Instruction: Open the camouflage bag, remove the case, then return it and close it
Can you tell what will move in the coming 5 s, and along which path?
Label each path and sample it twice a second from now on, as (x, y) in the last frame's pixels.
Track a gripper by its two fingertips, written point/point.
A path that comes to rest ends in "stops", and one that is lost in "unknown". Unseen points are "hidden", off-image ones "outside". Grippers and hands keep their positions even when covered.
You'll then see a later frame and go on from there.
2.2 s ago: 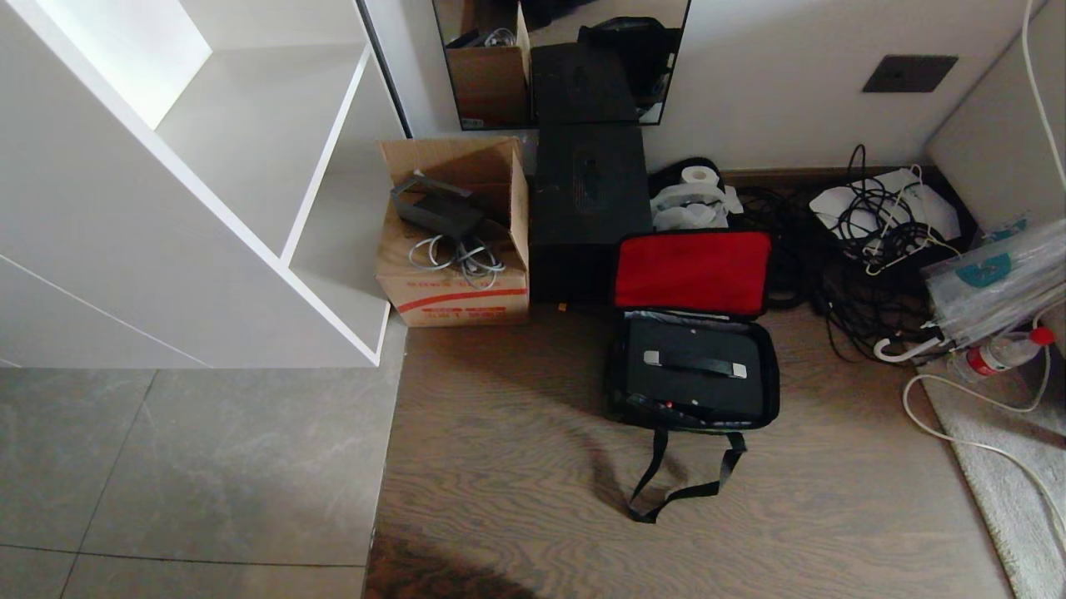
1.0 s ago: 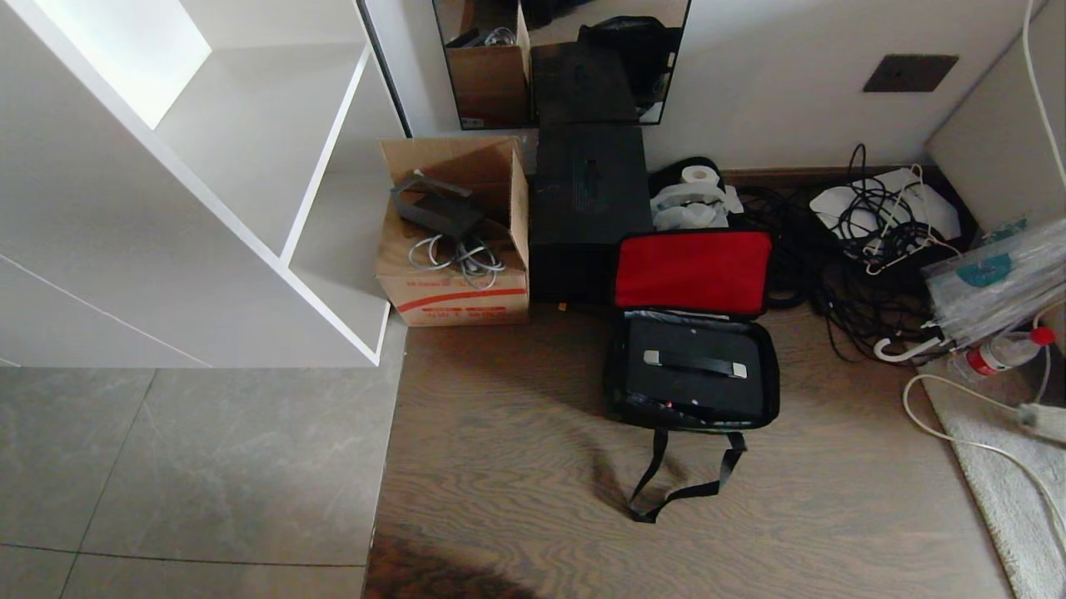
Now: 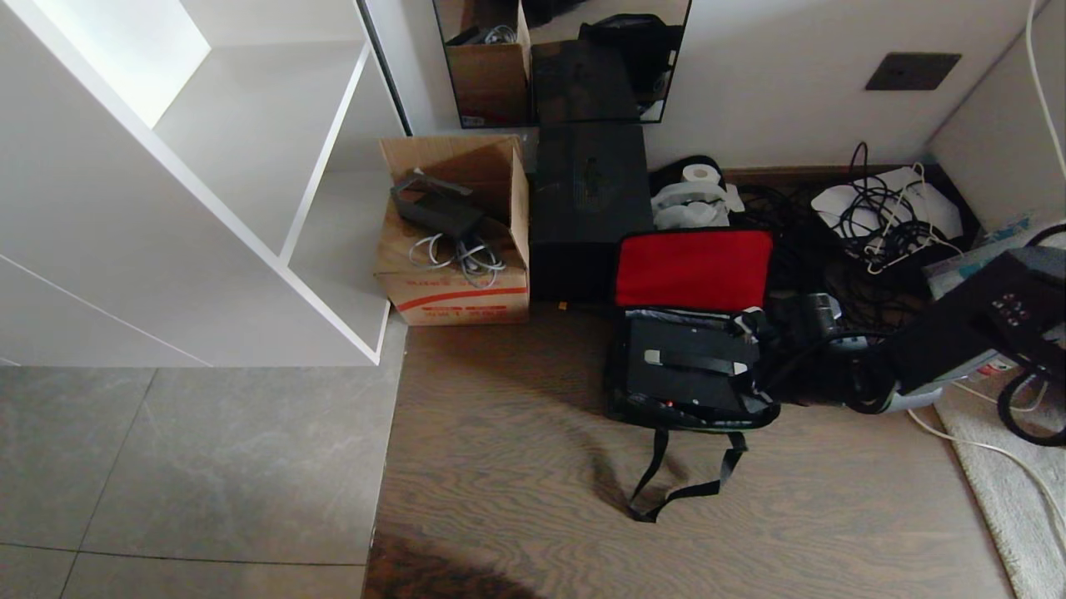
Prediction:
camouflage bag with red-lined lid: (693, 338) (693, 338) (693, 338) (693, 338) (693, 338) (693, 338) (693, 338) (693, 338) (694, 334) (699, 318) (705, 308)
black case with handle: (693, 371) (693, 371) (693, 371) (693, 371) (693, 371) (693, 371) (693, 371) (693, 371) (694, 367) (699, 354) (705, 344)
robot's right gripper: (743, 370)/(744, 370) (709, 388)/(724, 379) (692, 412)/(715, 377) (678, 426)/(704, 383) (677, 443)/(704, 397) (668, 449)/(701, 407) (656, 440)/(687, 397) (660, 435)/(692, 391) (661, 425)/(694, 382) (666, 426)/(699, 382) (676, 419)/(708, 373)

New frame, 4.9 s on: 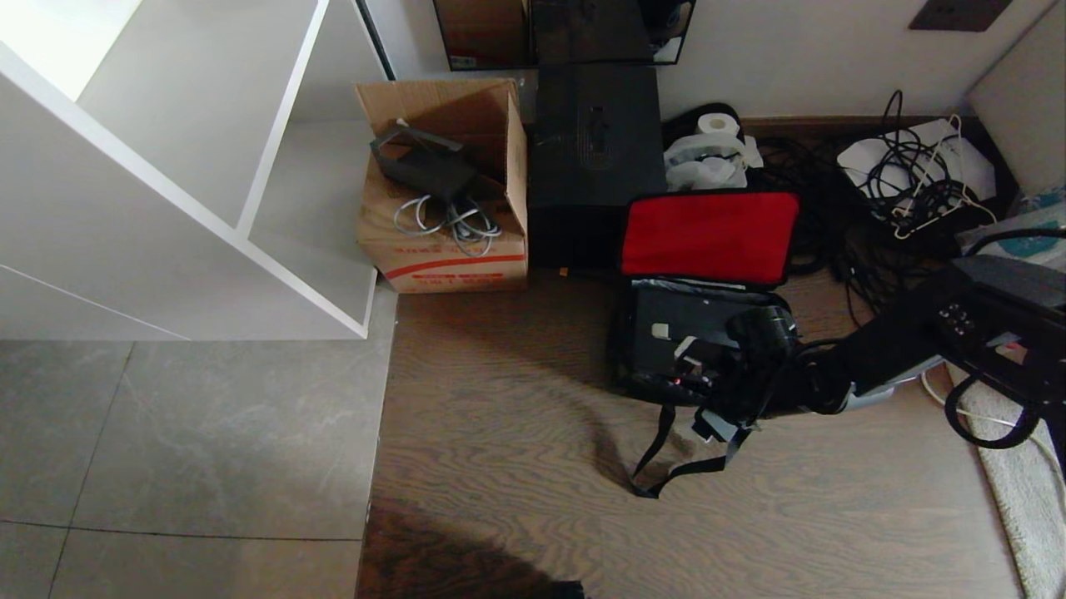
camouflage bag with red-lined lid: (705, 308) (705, 308) (705, 308) (705, 308) (708, 308) (705, 348) (700, 368) (694, 387) (691, 398) stops
black case with handle: (705, 344) (705, 344) (705, 344) (705, 344) (706, 344) (697, 388) (693, 400) (689, 409) stops
robot's right gripper: (675, 420)/(707, 375) (678, 423)/(711, 379) (678, 422)/(711, 378) (686, 412)/(702, 390) (693, 414)/(694, 412) (677, 449)/(678, 446) (664, 455)/(668, 447) (663, 465)/(682, 428) (724, 426)/(748, 373) (696, 412)/(729, 361) (681, 399)/(712, 350)

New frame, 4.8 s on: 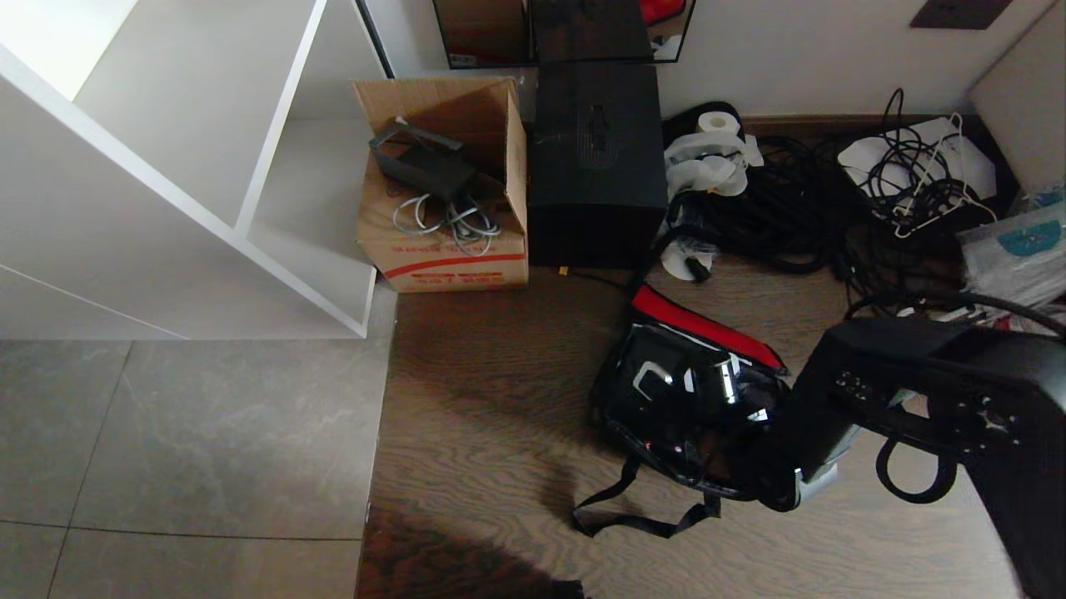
camouflage bag with red-lined lid: (691, 398) (691, 398) (691, 398) (692, 394) (697, 379) (698, 372) (700, 371) (702, 364) (706, 357) stops
black case with handle: (686, 414) (686, 414) (686, 414) (689, 404) (696, 383) (700, 374) (700, 373) (703, 366) (711, 353) (738, 332) (790, 313)
robot's right gripper: (683, 403)/(717, 355) (685, 405)/(713, 355) (686, 409)/(714, 359) (699, 381)/(730, 334) (715, 356)/(750, 311) (725, 348)/(760, 306) (732, 345)/(750, 324) (736, 336)/(740, 332) (748, 311)/(753, 306) (776, 280)/(782, 274) (848, 251)/(855, 246)

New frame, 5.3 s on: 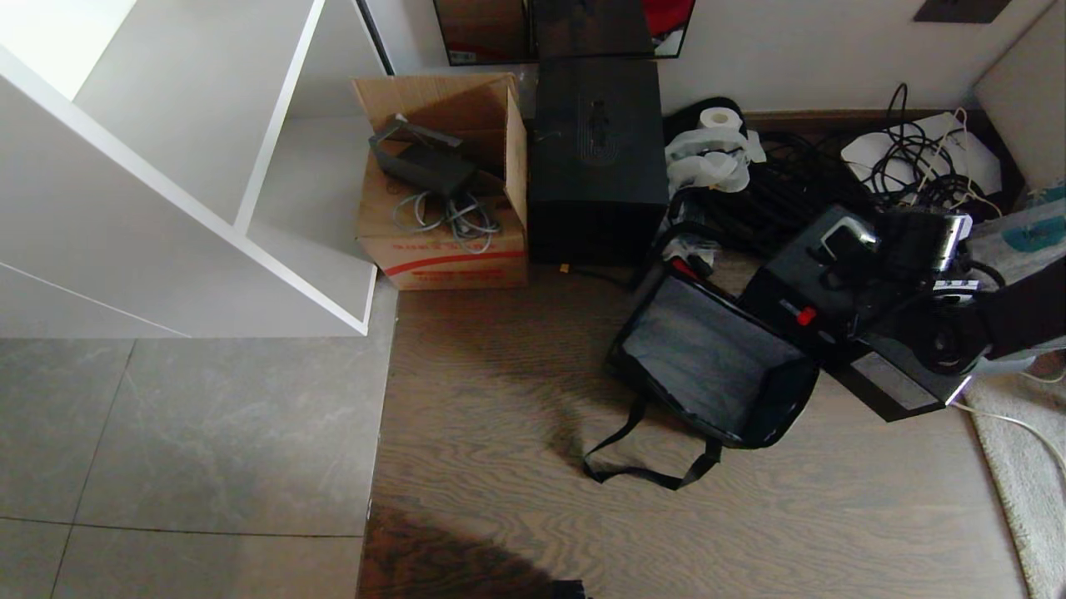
camouflage bag with red-lined lid: (715, 354) (716, 354) (688, 366) (654, 381) (633, 389) stops
black case with handle: (855, 314) (879, 321) (850, 340) (807, 361) (782, 375) stops
robot's right gripper: (926, 248)/(934, 243) (963, 262)/(970, 257) (901, 301)/(907, 297) (830, 332)/(835, 328) (815, 348)/(827, 335) (759, 409)/(785, 372) (842, 420)/(875, 387) (1056, 482)/(1059, 482) outside outside outside

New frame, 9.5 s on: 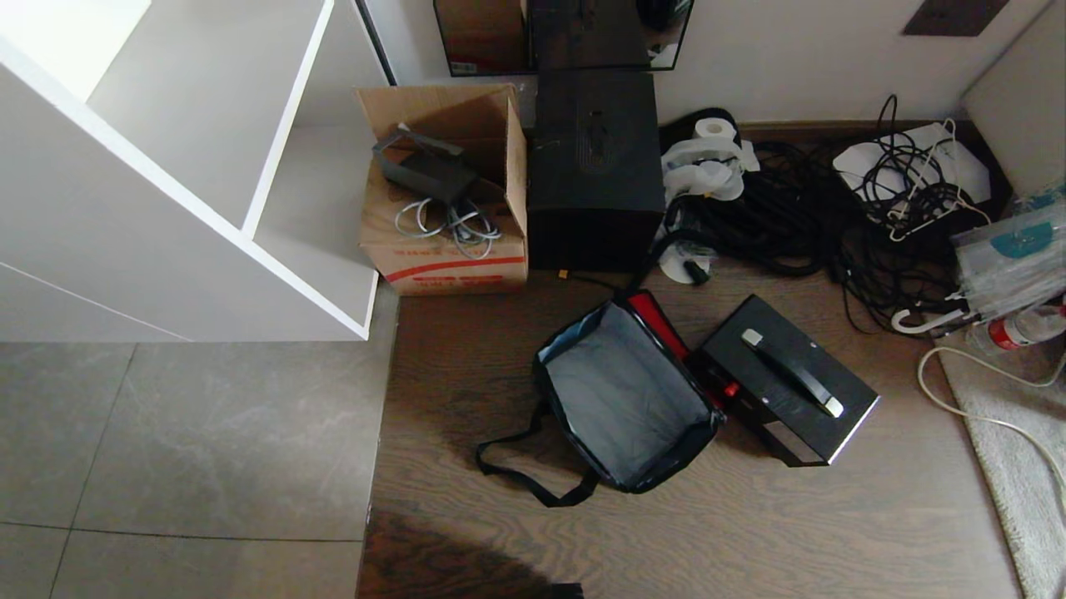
camouflage bag with red-lined lid: (631, 393) (626, 413) (624, 429) (623, 432) (622, 429) (621, 425) (623, 420) (626, 399) (629, 376) (635, 356) (636, 353)
black case with handle: (783, 381) (772, 402) (764, 418) (760, 421) (759, 417) (758, 413) (759, 408) (769, 388) (781, 366) (797, 346) (801, 341)

